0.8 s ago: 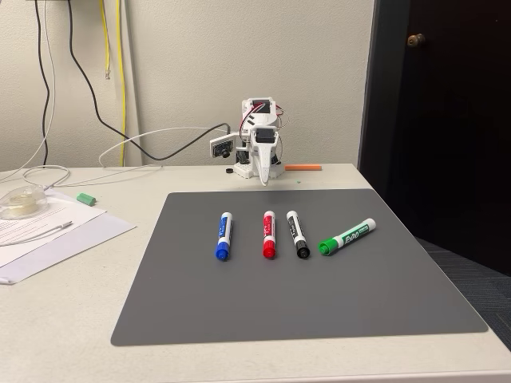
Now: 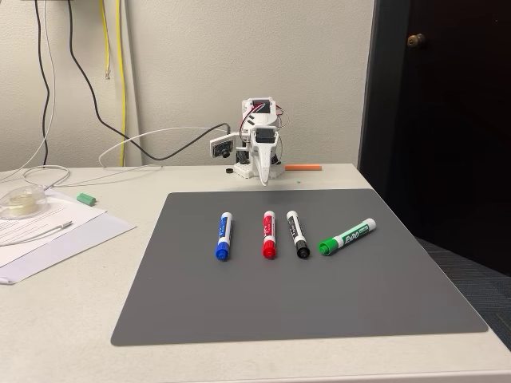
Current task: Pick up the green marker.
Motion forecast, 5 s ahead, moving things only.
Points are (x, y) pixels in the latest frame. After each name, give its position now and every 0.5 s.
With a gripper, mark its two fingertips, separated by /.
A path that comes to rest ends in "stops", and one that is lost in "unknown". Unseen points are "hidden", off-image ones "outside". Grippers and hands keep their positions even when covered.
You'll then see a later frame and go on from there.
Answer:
white robot gripper: (264, 183)/(265, 185) (264, 174)/(265, 176) (264, 165)/(266, 166) (281, 169)/(284, 168) (297, 181)/(301, 180) (317, 195)/(322, 195) (331, 209)/(340, 209) (333, 220)/(350, 222) (336, 232)/(360, 235) (336, 233)/(354, 237) (336, 233)/(349, 237)

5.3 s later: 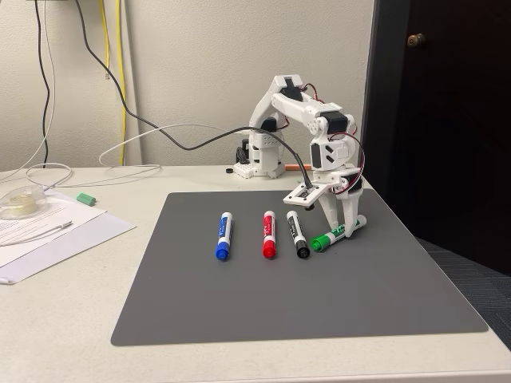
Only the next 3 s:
green marker: (339, 234) (336, 219) (331, 158) (294, 97) (279, 105) (265, 114) (256, 119)
white robot gripper: (336, 233)/(348, 237) (335, 219)/(347, 223) (331, 158)/(340, 160) (295, 94)/(301, 96) (282, 104)/(286, 104) (268, 113)/(271, 112) (259, 119)/(262, 117)

